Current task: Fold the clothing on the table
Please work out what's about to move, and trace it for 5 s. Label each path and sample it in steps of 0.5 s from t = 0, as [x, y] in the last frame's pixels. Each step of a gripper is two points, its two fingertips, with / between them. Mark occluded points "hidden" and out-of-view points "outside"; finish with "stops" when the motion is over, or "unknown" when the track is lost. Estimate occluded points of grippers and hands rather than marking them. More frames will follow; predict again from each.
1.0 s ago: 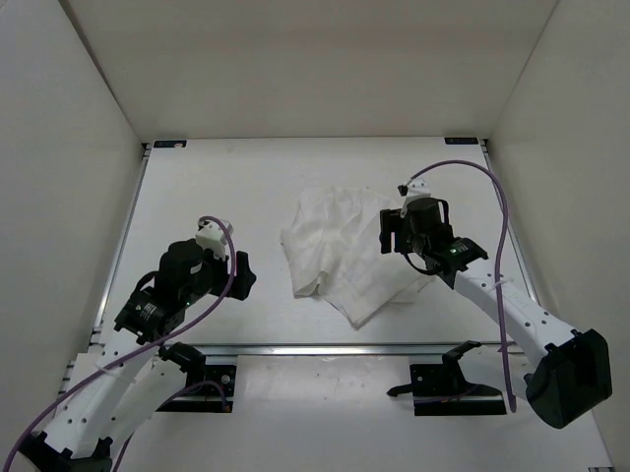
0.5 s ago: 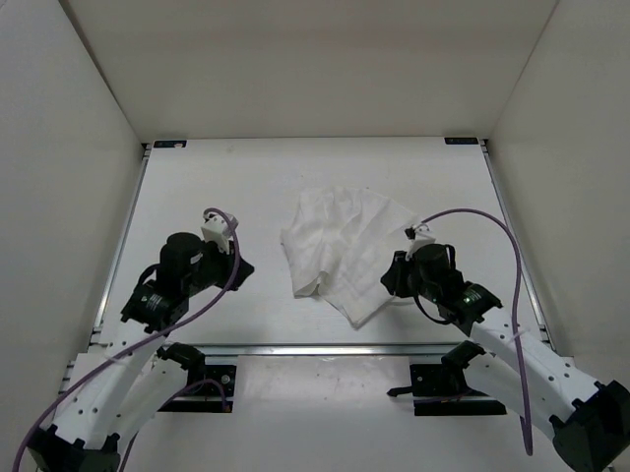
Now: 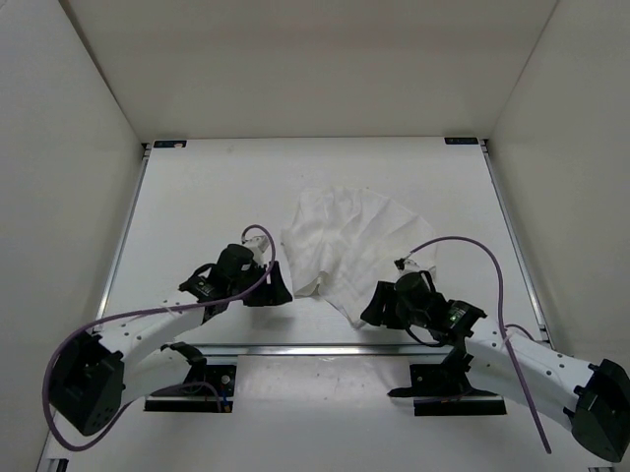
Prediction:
white pleated skirt: [355, 250] [355, 250] [356, 245] [346, 233] [314, 208] [302, 214] [299, 220] [300, 220] [302, 219] [320, 239] [327, 262]
left gripper: [292, 300]/[278, 263] [305, 286]/[287, 252] [301, 282]/[295, 271] [284, 225]/[282, 221] [257, 164]/[255, 159] [255, 242]/[243, 217] [261, 285]/[241, 253] [259, 284]/[246, 259] [263, 278]/[260, 271] [259, 273]/[258, 269] [260, 274]/[259, 270]
right gripper: [360, 318]/[386, 326] [353, 318]/[379, 326] [369, 307]/[377, 311] [378, 244]/[379, 248] [355, 175]/[357, 179] [366, 236]/[382, 240] [372, 280]/[399, 284] [362, 275]/[381, 279] [362, 270]/[368, 273] [377, 269]/[379, 273] [389, 287]/[390, 291]

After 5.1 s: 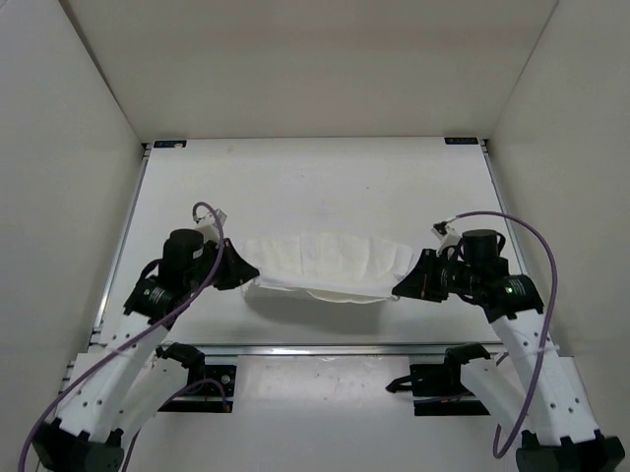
white pleated skirt: [329, 266] [322, 266] [319, 263] [319, 263] [337, 257] [344, 237] [333, 243] [331, 241] [329, 238] stops
left gripper: [260, 274]/[259, 270] [260, 242]/[237, 211] [260, 264]/[235, 233] [262, 291]/[240, 260] [281, 283]/[276, 276] [311, 264]/[309, 261] [315, 261]/[313, 258] [311, 264]/[308, 261] [303, 260]/[288, 240] [289, 252]/[265, 218] [279, 248]/[256, 212]
right gripper: [392, 290]/[393, 294] [378, 239]/[395, 246] [381, 278]/[403, 289] [376, 273]/[385, 280] [395, 268]/[400, 273] [368, 227]/[371, 230] [317, 258]/[321, 259] [314, 253]/[319, 254] [322, 233]/[332, 241] [359, 222]/[370, 245] [395, 226]/[402, 262]

